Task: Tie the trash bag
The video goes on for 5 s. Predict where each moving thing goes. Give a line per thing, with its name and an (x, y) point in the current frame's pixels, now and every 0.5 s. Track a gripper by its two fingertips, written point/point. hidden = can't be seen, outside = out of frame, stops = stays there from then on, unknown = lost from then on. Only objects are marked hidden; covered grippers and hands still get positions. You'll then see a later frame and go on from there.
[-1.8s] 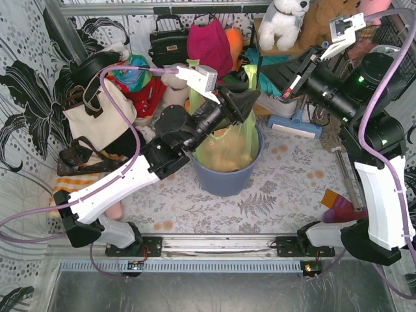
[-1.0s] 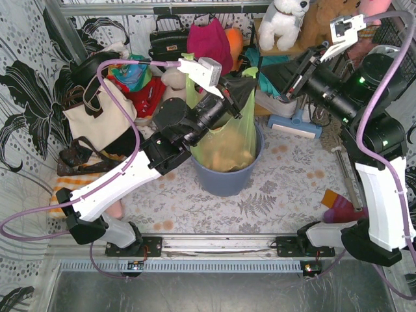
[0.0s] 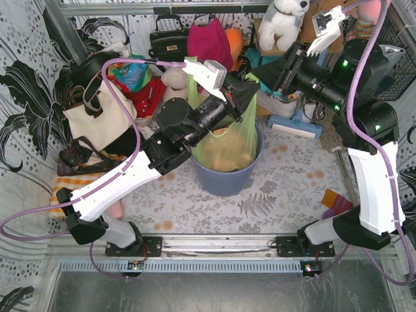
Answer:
robot's left gripper: (255, 82)/(256, 82) (255, 83)/(256, 83) (243, 82)/(250, 86) (240, 77)/(258, 86) (236, 69)/(254, 79) (242, 70)/(259, 83) (245, 72)/(257, 81) (248, 72)/(255, 78) (253, 77)/(253, 77) (252, 94)/(252, 94) (248, 110)/(248, 110)
robot's right gripper: (255, 69)/(260, 68) (254, 71)/(254, 71) (254, 67)/(254, 67) (254, 67)/(254, 67) (254, 69)/(254, 69) (253, 70)/(253, 70) (253, 70)/(253, 70) (253, 70)/(253, 70) (253, 71)/(254, 71) (239, 63)/(245, 58) (215, 71)/(217, 58)

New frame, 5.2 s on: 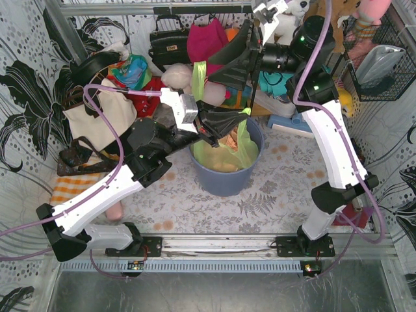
robot's left gripper: (248, 111)/(248, 111) (249, 112)/(249, 112) (249, 113)/(249, 113) (249, 112)/(249, 112) (248, 100)/(248, 100) (244, 89)/(244, 89) (231, 89)/(231, 89) (239, 96)/(239, 96) (259, 98)/(259, 98) (253, 96)/(253, 96) (242, 86)/(248, 95)
robot's right gripper: (210, 75)/(210, 59) (205, 76)/(200, 60) (203, 74)/(198, 61) (197, 69)/(196, 67) (191, 60)/(191, 60) (219, 66)/(219, 66) (233, 87)/(233, 87) (226, 60)/(226, 60) (193, 52)/(193, 52) (228, 70)/(228, 70) (233, 69)/(233, 69)

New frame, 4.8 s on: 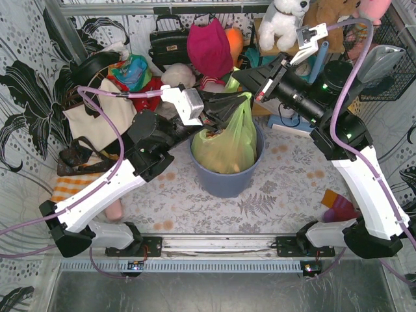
robot's left gripper: (245, 92)/(246, 92) (227, 77)/(240, 93) (208, 61)/(217, 82) (230, 74)/(226, 86) (236, 107)/(234, 110) (227, 114)/(227, 114) (220, 93)/(222, 105) (212, 88)/(220, 103) (243, 100)/(257, 112) (249, 88)/(264, 98) (259, 86)/(260, 87)
robot's right gripper: (235, 72)/(235, 72) (233, 69)/(233, 69) (231, 65)/(231, 65) (224, 66)/(224, 66) (223, 59)/(223, 59) (224, 60)/(224, 60) (228, 61)/(228, 61) (230, 60)/(230, 60) stops

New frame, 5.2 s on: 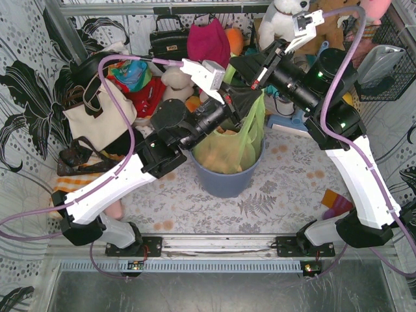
green plastic trash bag: (229, 132) (226, 135) (225, 137) stops
robot's left gripper: (258, 87)/(258, 87) (236, 86)/(236, 86) (232, 84)/(232, 84) (234, 87)/(234, 87) (232, 87)/(232, 87) (233, 90)/(233, 90) (227, 91)/(237, 96) (189, 77)/(204, 82) (215, 100)/(224, 110) (223, 114)/(223, 114) (220, 118)/(220, 118)
robot's right gripper: (233, 58)/(233, 58) (248, 79)/(248, 79) (243, 105)/(243, 105) (210, 125)/(210, 125) (209, 119)/(209, 119) (218, 126)/(218, 126) (229, 120)/(229, 120) (239, 117)/(239, 117) (236, 119)/(236, 119) (240, 119)/(240, 119) (234, 115)/(234, 115)

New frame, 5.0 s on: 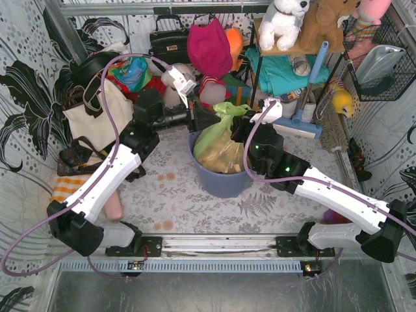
green plastic trash bag: (224, 140) (222, 140) (223, 142) (223, 145) (222, 146) (222, 146) (222, 145) (222, 145) (221, 147) stops
robot's left gripper: (220, 117)/(220, 117) (217, 125)/(217, 125) (223, 135)/(223, 135) (221, 144)/(222, 144) (194, 125)/(204, 135) (202, 118)/(213, 130) (217, 138)/(217, 138) (219, 152)/(219, 152) (210, 140)/(213, 146) (190, 120)/(201, 128) (194, 111)/(205, 116)
robot's right gripper: (235, 115)/(235, 115) (225, 110)/(225, 110) (216, 111)/(216, 111) (213, 118)/(213, 118) (211, 121)/(211, 121) (210, 122)/(210, 122) (210, 121)/(210, 121) (206, 119)/(206, 119) (204, 125)/(204, 125) stops

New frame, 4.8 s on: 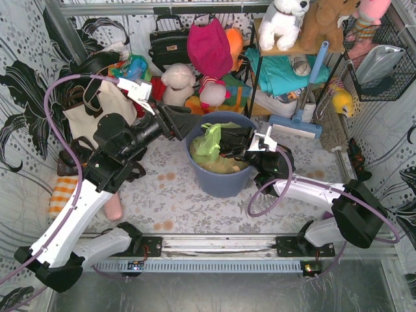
robot's left gripper: (190, 109)/(202, 116) (198, 115)/(208, 121) (202, 120)/(208, 123) (207, 121)/(207, 121) (204, 121)/(204, 121) (201, 119)/(209, 124) (206, 120)/(206, 120) (199, 116)/(199, 116) (199, 125)/(200, 125) (222, 147)/(222, 147) (205, 146)/(207, 147)
robot's right gripper: (203, 127)/(203, 127) (203, 125)/(203, 125) (203, 125)/(203, 125) (203, 125)/(203, 125) (204, 124)/(204, 124) (204, 124)/(204, 124) (203, 124)/(203, 124) (204, 124)/(204, 124) (204, 121)/(204, 121) stops

